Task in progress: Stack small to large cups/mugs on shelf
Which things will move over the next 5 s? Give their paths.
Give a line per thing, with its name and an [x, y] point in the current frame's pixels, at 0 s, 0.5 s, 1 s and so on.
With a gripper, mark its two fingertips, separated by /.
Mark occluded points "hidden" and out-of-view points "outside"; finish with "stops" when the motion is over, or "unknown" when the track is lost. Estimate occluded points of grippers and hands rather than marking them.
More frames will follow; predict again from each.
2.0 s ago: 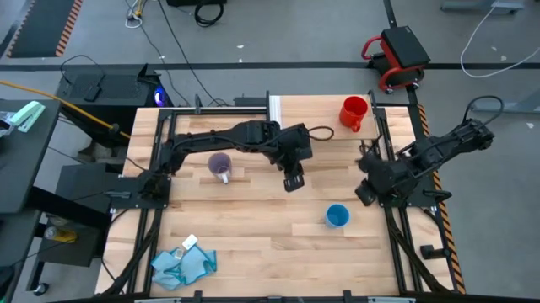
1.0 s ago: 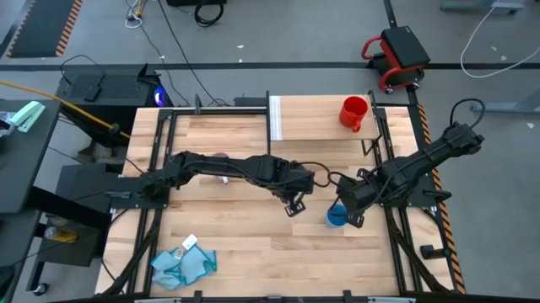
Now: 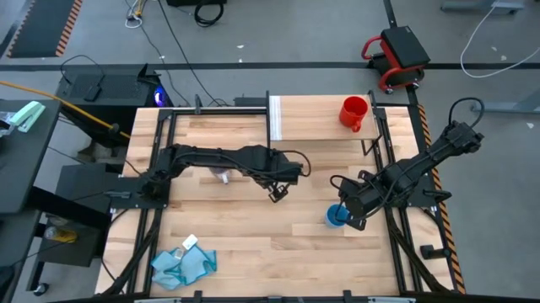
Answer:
blue cup: [337, 216] [337, 216] [336, 215] [338, 215] [339, 214] [339, 214] [338, 213] [338, 213] [339, 203] [339, 160] [325, 130]
robot's right gripper: [347, 209]/[349, 203] [343, 206]/[345, 200] [345, 214]/[347, 208] [342, 213]/[344, 207] [340, 214]/[342, 208] [347, 210]/[349, 204] [344, 212]/[346, 206] [342, 208]/[343, 206] [342, 196]/[343, 196] [345, 152]/[345, 152] [329, 118]/[329, 118]

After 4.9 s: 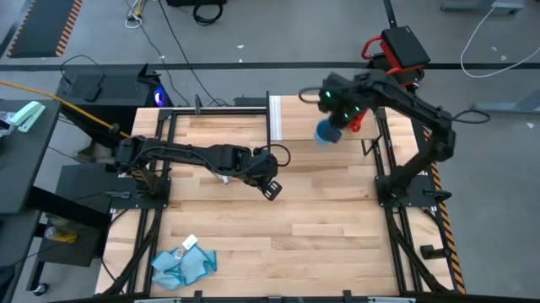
blue cup: [326, 132] [324, 121] [323, 110] stops
robot's right gripper: [333, 125]/[333, 125] [324, 101]/[324, 101] [328, 98]/[329, 98] [331, 102]/[332, 102] [331, 101]/[331, 101] [330, 101]/[330, 101] [330, 102]/[331, 102] [330, 103]/[330, 102] [329, 104]/[331, 102] [329, 96]/[331, 94] [360, 83]/[362, 81]

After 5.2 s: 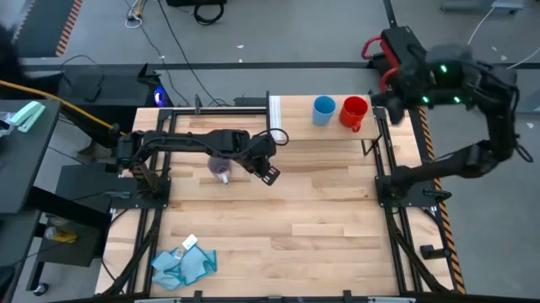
purple and white mug: [220, 167] [220, 167] [220, 167] [220, 166] [218, 164] [218, 165] [220, 168] [220, 168] [223, 170] [233, 172] [241, 179]
robot's left gripper: [267, 170]/[268, 171] [232, 155]/[233, 156] [209, 147]/[212, 149] [208, 156]/[213, 158] [208, 155]/[214, 157] [210, 157]/[216, 159] [211, 160]/[217, 162] [208, 158]/[214, 161] [211, 162]/[217, 165] [223, 165]/[223, 165] [237, 174]/[238, 174]
robot's right gripper: [370, 99]/[372, 97] [372, 157]/[374, 155] [353, 197]/[353, 195] [347, 199]/[348, 196] [346, 198]/[346, 196] [345, 198]/[346, 196] [346, 198]/[346, 196] [345, 197]/[346, 195] [344, 197]/[345, 195] [344, 197]/[345, 195] [330, 199]/[330, 197]

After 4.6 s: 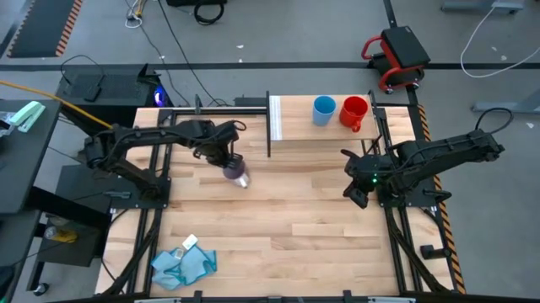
purple and white mug: [235, 173] [242, 180] [246, 188] [241, 191] stops
robot's left gripper: [226, 166]/[226, 167] [237, 175]/[238, 176] [237, 181]/[238, 181] [231, 185]/[232, 185] stops
robot's right gripper: [344, 197]/[345, 194] [324, 201]/[325, 198] [305, 195]/[305, 193] [273, 201]/[273, 198] [264, 205]/[264, 203] [262, 210]/[262, 207] [255, 204]/[256, 201] [247, 215]/[247, 212] [246, 209]/[246, 206] stops

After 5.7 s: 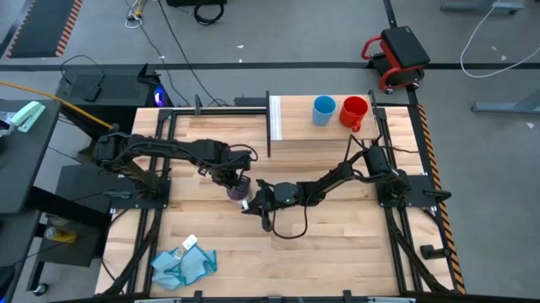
purple and white mug: [239, 193] [242, 190] [245, 188] [254, 176] [272, 150] [289, 125] [293, 124] [289, 121] [290, 116] stops
robot's left gripper: [229, 185]/[231, 185] [236, 178]/[238, 179] [220, 144]/[222, 146] [207, 134]/[207, 135] [220, 128]/[222, 129] [223, 128]/[224, 128] stops
robot's right gripper: [241, 210]/[241, 208] [242, 211]/[242, 209] [243, 214]/[243, 212] [249, 200]/[249, 198] [271, 154]/[272, 152] [281, 149]/[282, 147] [282, 145]/[283, 143] [277, 140]/[278, 138] [278, 131]/[279, 129] stops

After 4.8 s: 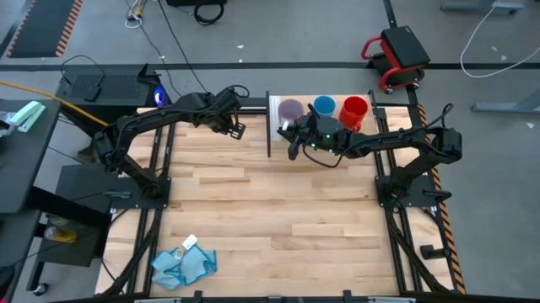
robot's left gripper: [227, 127]/[227, 127] [227, 127]/[227, 127] [227, 127]/[228, 127] [240, 129]/[241, 130] [269, 136]/[269, 136] [278, 130]/[279, 130] [283, 129]/[283, 129] [285, 133]/[285, 133] [287, 132]/[287, 133] [281, 132]/[282, 132] [275, 125]/[276, 125]
robot's right gripper: [278, 129]/[279, 128] [277, 131]/[281, 126] [281, 133]/[285, 128] [291, 145]/[295, 139] [309, 140]/[310, 139] [312, 141]/[312, 141] [313, 138]/[313, 138] [313, 138]/[313, 138] [313, 139]/[313, 139] [317, 137]/[317, 137] [340, 122]/[340, 122]

